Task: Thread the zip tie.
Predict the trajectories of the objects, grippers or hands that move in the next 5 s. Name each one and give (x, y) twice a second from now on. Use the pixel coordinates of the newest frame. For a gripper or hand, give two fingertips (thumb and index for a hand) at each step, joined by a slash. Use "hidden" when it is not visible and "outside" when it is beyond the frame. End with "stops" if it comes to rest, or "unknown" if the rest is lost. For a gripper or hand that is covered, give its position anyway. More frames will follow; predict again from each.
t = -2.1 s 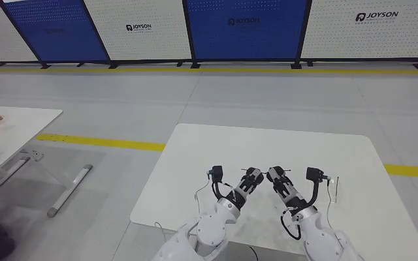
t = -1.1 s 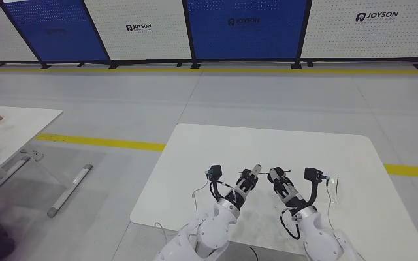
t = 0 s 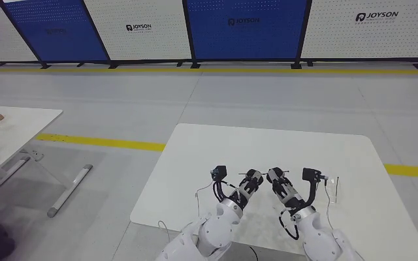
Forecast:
robot's left gripper: (260, 170)/(260, 170) (263, 170)/(263, 170) (260, 170)/(261, 169) (256, 172)/(265, 167) (264, 170)/(264, 170) (263, 170)/(263, 170) (263, 171)/(263, 171) (264, 170)/(264, 170) (265, 172)/(266, 172) (263, 172)/(264, 172) (251, 176)/(266, 166)
robot's right gripper: (269, 170)/(269, 170) (267, 170)/(267, 170) (269, 170)/(269, 170) (268, 170)/(268, 170) (268, 170)/(268, 170) (269, 170)/(269, 170) (268, 168)/(282, 172) (274, 168)/(274, 168) (270, 169)/(270, 169) (270, 169)/(270, 169) (274, 169)/(274, 169)

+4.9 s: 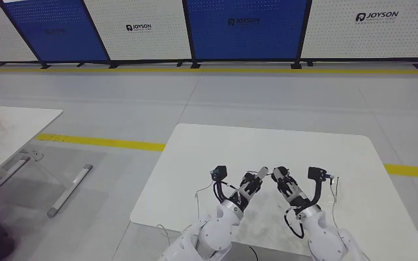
black zip tie: (260, 174) (260, 174) (258, 174) (253, 168) (253, 167) (252, 167) (255, 169) (257, 170) stops
black zip tie: (276, 172) (276, 172) (276, 172) (270, 165) (270, 163) (268, 164) (271, 166) stops
robot's left gripper: (255, 175)/(267, 166) (250, 176)/(266, 166) (261, 170)/(261, 170) (257, 165)/(257, 165) (256, 163)/(256, 162) (254, 163)/(254, 163) (257, 165)/(257, 165) (260, 166)/(260, 166) stops
robot's right gripper: (273, 169)/(274, 169) (274, 169)/(274, 169) (274, 168)/(274, 169) (267, 170)/(277, 171) (266, 174)/(288, 177) (269, 176)/(299, 176) (263, 177)/(290, 173) (263, 175)/(279, 172) (263, 173)/(276, 171) (265, 172)/(270, 170) (265, 171)/(269, 171)

